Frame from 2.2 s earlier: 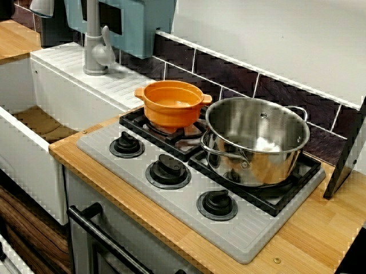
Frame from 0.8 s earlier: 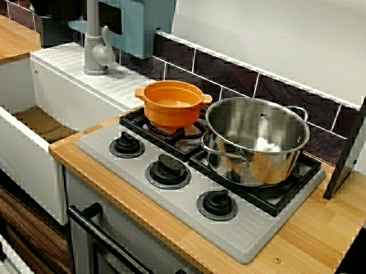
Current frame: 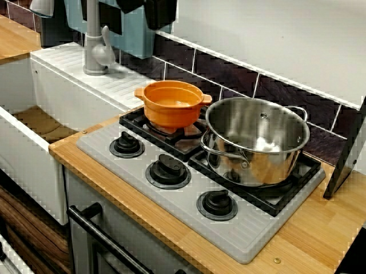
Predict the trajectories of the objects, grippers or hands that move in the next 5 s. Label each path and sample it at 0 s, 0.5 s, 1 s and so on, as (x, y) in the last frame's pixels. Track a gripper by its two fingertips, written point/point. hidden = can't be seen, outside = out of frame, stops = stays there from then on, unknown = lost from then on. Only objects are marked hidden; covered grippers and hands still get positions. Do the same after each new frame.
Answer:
black robot gripper: (128, 11)/(158, 28) (148, 14)/(172, 33) (168, 17)/(186, 38) (203, 44)/(209, 65) (226, 66)/(224, 88) (220, 57)/(222, 81) (213, 47)/(220, 73) (203, 40)/(216, 65) (183, 41)/(208, 61) (165, 40)/(198, 54) (148, 38)/(188, 44)

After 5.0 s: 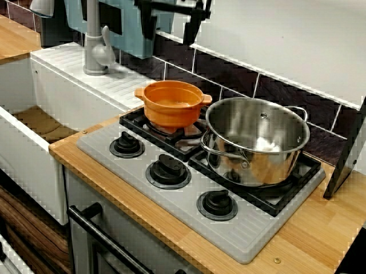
black robot gripper: (148, 38)/(188, 44) (154, 39)/(193, 45) (157, 34)/(195, 41) (159, 28)/(196, 36) (151, 14)/(188, 21) (143, 0)/(179, 6) (143, 0)/(178, 6) (151, 3)/(188, 12) (152, 4)/(184, 13) (152, 4)/(181, 14) (146, 16)/(172, 26)

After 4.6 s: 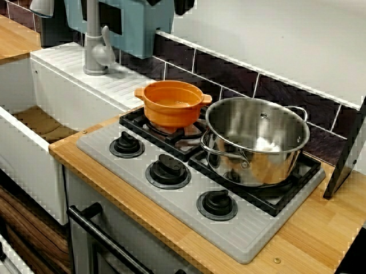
orange pot: (173, 104) (173, 104) (173, 104) (173, 104) (173, 104) (173, 104) (172, 104) (172, 104) (167, 106) (163, 99) (169, 67)
black robot gripper: (152, 4)/(181, 14) (143, 19)/(168, 29) (131, 33)/(150, 42) (127, 58)/(146, 70) (134, 69)/(154, 82) (141, 81)/(161, 95) (144, 86)/(158, 96) (146, 88)/(153, 95) (142, 89)/(149, 96) (139, 81)/(146, 88) (146, 49)/(153, 56)

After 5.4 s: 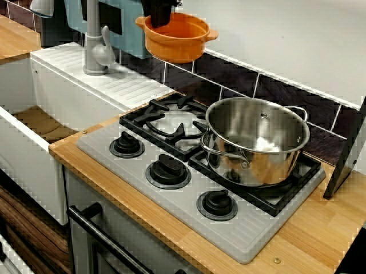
orange pot: (176, 38) (177, 37) (178, 44) (181, 61) (172, 84) (162, 104) (159, 107) stops
black robot gripper: (153, 19)/(160, 26) (153, 19)/(160, 26) (155, 25)/(162, 32) (159, 41)/(165, 48) (150, 65)/(156, 72) (140, 85)/(147, 92) (139, 85)/(151, 93) (139, 73)/(159, 82) (139, 73)/(153, 84) (138, 77)/(143, 91) (138, 82)/(134, 97)

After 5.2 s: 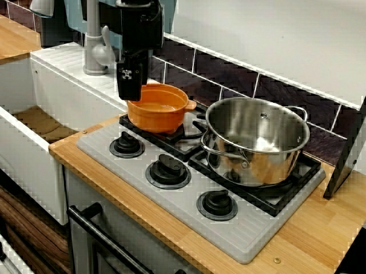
orange pot: (157, 108) (157, 108) (157, 108) (157, 108) (157, 108) (157, 108) (157, 108) (157, 108) (157, 108) (154, 106) (148, 103)
black robot gripper: (138, 83)/(130, 100) (145, 94)/(134, 111) (152, 107)/(138, 124) (150, 105)/(137, 118) (149, 104)/(138, 117) (150, 107)/(140, 121) (153, 110)/(144, 126) (152, 110)/(143, 127) (150, 110)/(145, 125) (149, 112)/(146, 124) (150, 116)/(148, 123)

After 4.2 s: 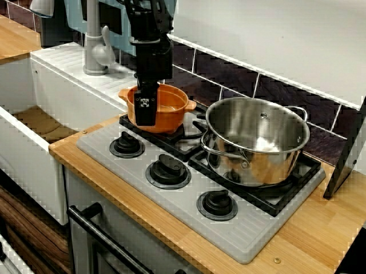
orange pot: (157, 108) (151, 105) (149, 100) (153, 92) (158, 80) (165, 75) (175, 64) (183, 47) (188, 29) (191, 11) (191, 9)
black robot gripper: (149, 110)/(145, 124) (150, 114)/(147, 123) (151, 111)/(150, 118) (154, 100)/(153, 106) (160, 87)/(159, 93) (166, 83)/(165, 88) (176, 71)/(175, 76) (184, 53)/(183, 57) (189, 35)/(189, 39) (193, 17)/(193, 20) (192, 15)/(192, 19)

